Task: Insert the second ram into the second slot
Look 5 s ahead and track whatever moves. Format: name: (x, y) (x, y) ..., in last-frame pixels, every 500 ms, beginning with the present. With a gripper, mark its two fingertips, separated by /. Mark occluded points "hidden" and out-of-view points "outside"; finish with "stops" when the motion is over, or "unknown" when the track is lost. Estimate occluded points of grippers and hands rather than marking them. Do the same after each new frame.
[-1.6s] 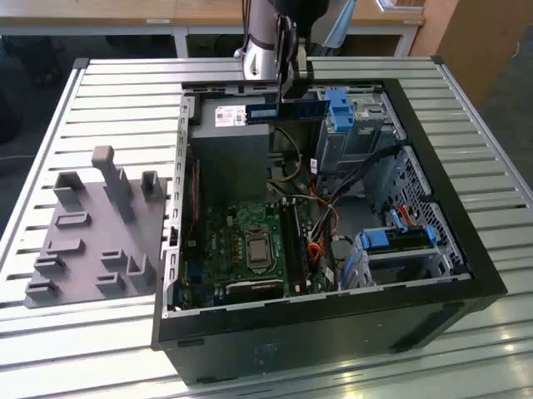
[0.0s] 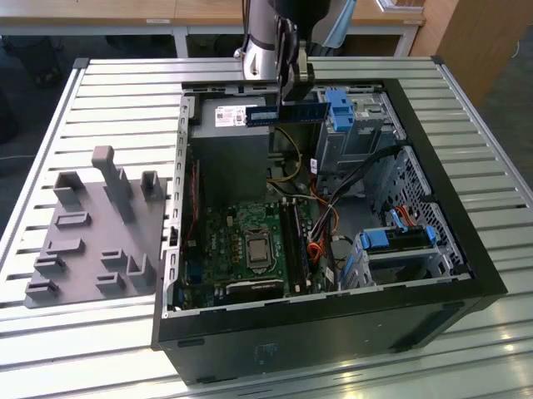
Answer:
blue RAM stick: (287, 114) (288, 115) (288, 116) (288, 117) (288, 118) (288, 120) (289, 121) (289, 123) stops
black robot gripper: (286, 118)/(286, 114) (287, 119)/(287, 115) (287, 121)/(287, 117) (287, 122)/(287, 118) (287, 123)/(287, 119) (288, 125)/(288, 121) (288, 126)/(288, 122) (288, 128)/(288, 124) stops

